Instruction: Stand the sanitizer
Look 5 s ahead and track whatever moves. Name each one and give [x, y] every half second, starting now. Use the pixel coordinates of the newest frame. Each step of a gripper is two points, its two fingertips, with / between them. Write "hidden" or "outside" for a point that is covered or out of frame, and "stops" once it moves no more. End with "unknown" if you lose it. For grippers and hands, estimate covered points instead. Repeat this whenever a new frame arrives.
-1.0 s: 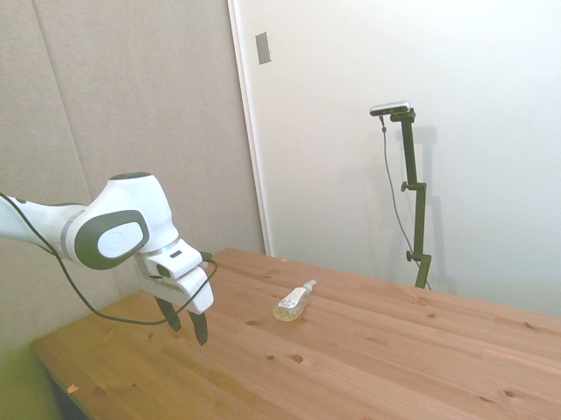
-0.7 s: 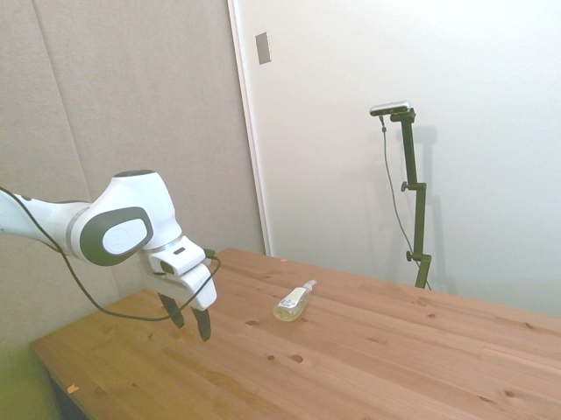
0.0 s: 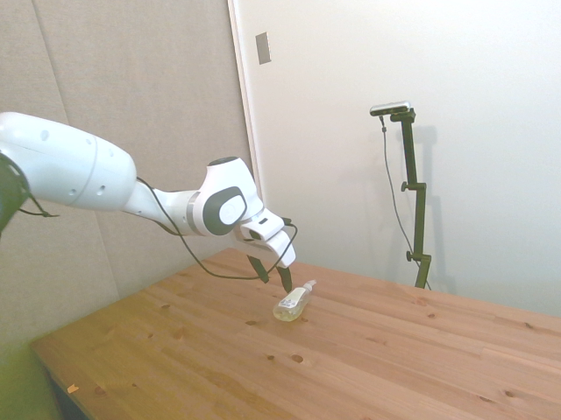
clear sanitizer pump bottle: [293, 303] [293, 303] [293, 303] [293, 303] [293, 303] [295, 304] [297, 298] [292, 285] [285, 288] [294, 283] [297, 272]
gripper: [289, 287]/[269, 279] [316, 278]/[297, 271] [321, 284]/[302, 277] [325, 290]/[305, 284] [325, 292]/[310, 286] [323, 292]/[315, 288] [322, 279]/[318, 278] [310, 257]/[307, 256] [298, 257]/[295, 256] [300, 252]/[298, 250] [300, 231]/[298, 229]

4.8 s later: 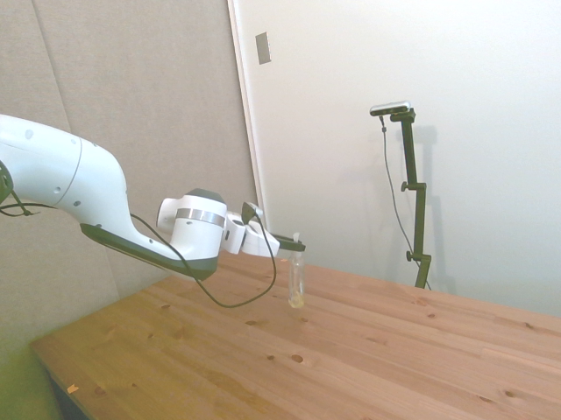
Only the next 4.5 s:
clear sanitizer pump bottle: [296, 276] [297, 268] [306, 287] [310, 288] stops
gripper: [300, 245]/[298, 244] [301, 238]/[299, 236] [311, 256]/[309, 254] [315, 257]/[313, 255] [315, 256]/[313, 255] [317, 259]/[310, 253] [312, 282]/[301, 272] [290, 303]/[277, 289] [247, 313]/[233, 299] [241, 302]/[217, 291]

